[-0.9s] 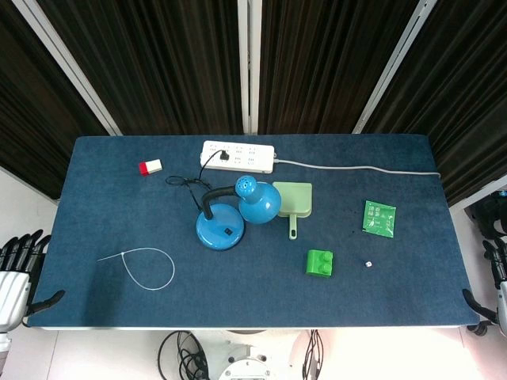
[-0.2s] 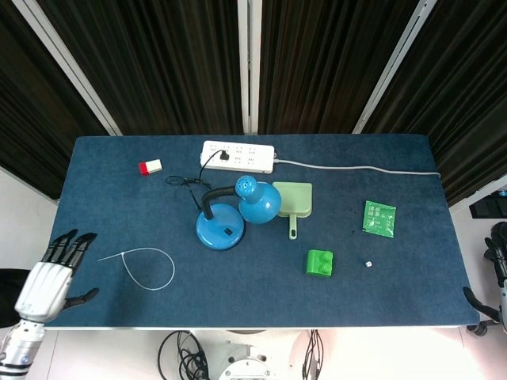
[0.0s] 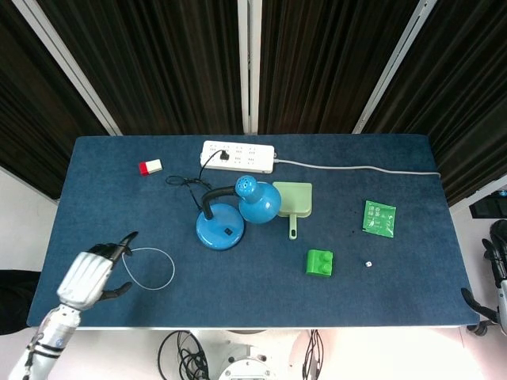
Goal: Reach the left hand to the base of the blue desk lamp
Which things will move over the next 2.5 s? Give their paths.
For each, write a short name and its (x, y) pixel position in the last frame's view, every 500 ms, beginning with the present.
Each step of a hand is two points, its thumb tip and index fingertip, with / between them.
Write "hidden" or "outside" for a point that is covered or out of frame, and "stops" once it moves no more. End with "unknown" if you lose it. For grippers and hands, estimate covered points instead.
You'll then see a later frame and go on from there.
left robot hand: (131, 283)/(137, 233) (200, 280)/(217, 244) (215, 268)/(230, 232) stops

